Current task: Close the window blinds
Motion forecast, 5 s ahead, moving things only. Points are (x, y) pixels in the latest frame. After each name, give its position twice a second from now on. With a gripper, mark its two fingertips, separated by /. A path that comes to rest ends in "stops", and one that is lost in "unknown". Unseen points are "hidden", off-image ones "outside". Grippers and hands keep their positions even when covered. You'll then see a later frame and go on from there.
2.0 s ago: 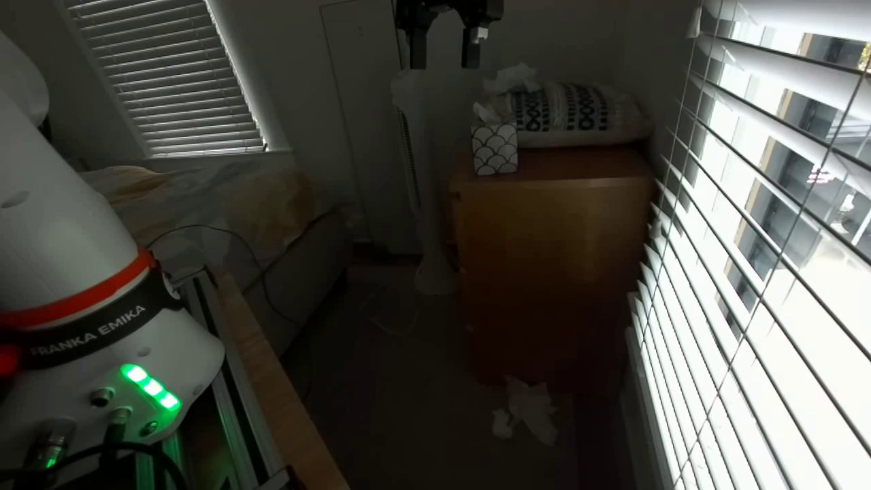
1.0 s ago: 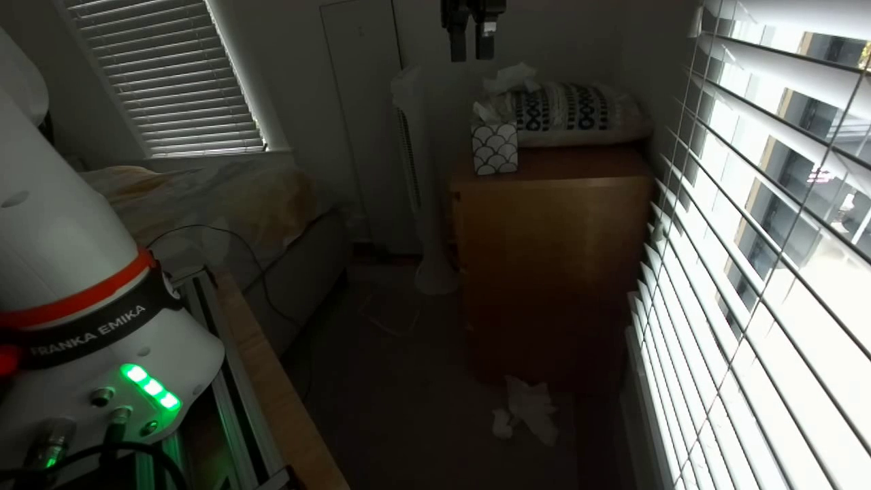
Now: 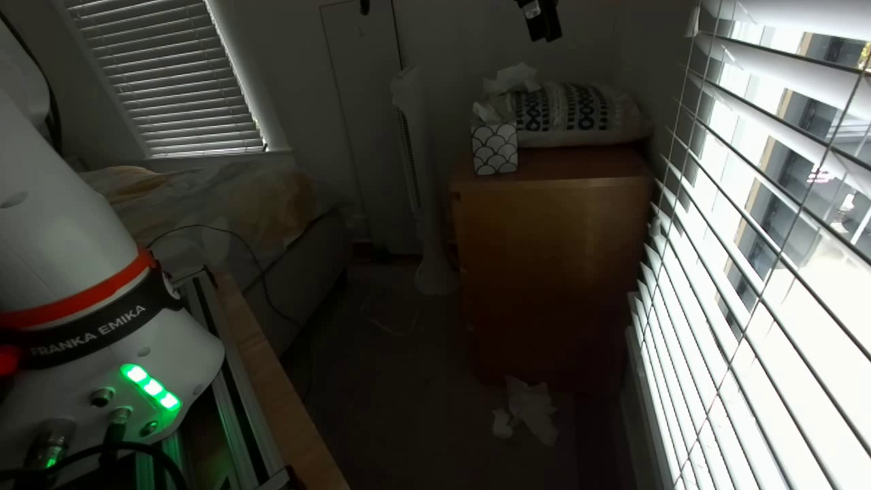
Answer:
gripper: (543, 37)/(555, 39) (564, 30)/(579, 33) (577, 36)/(593, 28) (619, 31)/(635, 22) (662, 21)/(671, 10) (685, 20)/(689, 11) (688, 28)/(694, 19) (687, 31)/(692, 23) (678, 35)/(685, 28) (687, 24)/(692, 18) (688, 22)/(693, 16)

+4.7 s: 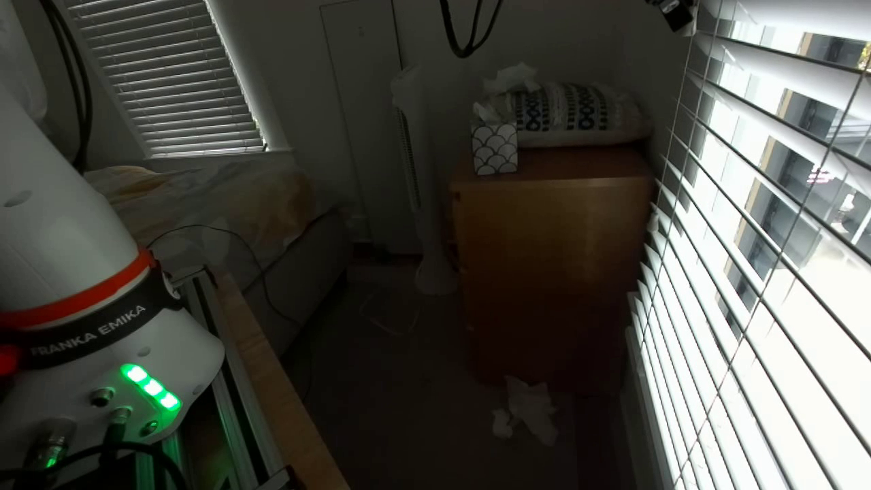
white blind cord tassel: (690, 22) (694, 22) (692, 22) (690, 24) (669, 35) (643, 63) (628, 110) (612, 158) (611, 194) (630, 213) (641, 218)
white blind cord tassel: (652, 227) (652, 229) (652, 229) (653, 227) (652, 217) (654, 198) (665, 146) (675, 94) (673, 59) (652, 50) (665, 47)
gripper: (688, 22)/(693, 16) (689, 22)/(694, 15) (702, 16)/(705, 10) (704, 21)/(704, 19) (676, 33)/(676, 31) (652, 66)/(653, 64) (628, 131)/(629, 129) (611, 170)/(613, 168) (608, 207)/(611, 205) (616, 199)/(623, 195) (617, 128)/(631, 119)

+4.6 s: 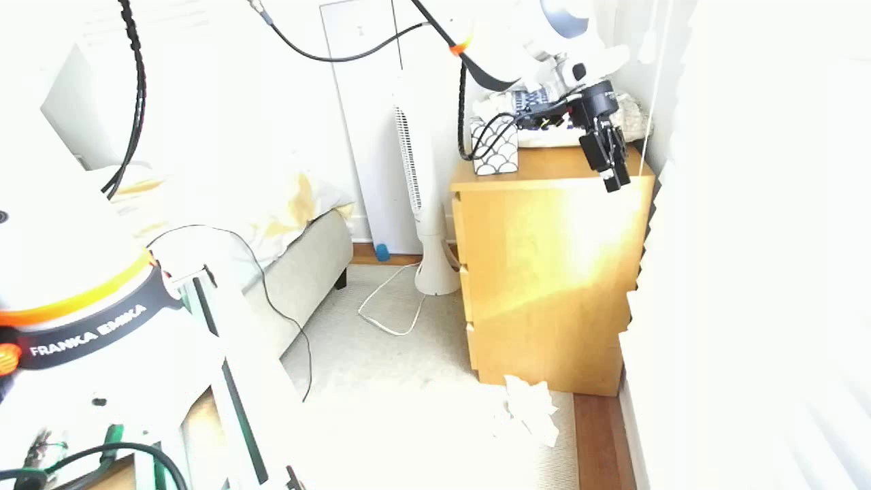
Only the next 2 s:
white blind cord tassel: (634, 216) (642, 218) (651, 219) (655, 212) (659, 206)
white blind cord tassel: (648, 48) (669, 46) (690, 45) (695, 43) (700, 41)
gripper: (616, 190)/(625, 185) (618, 109)/(631, 99) (621, 10)/(625, 8) outside outside

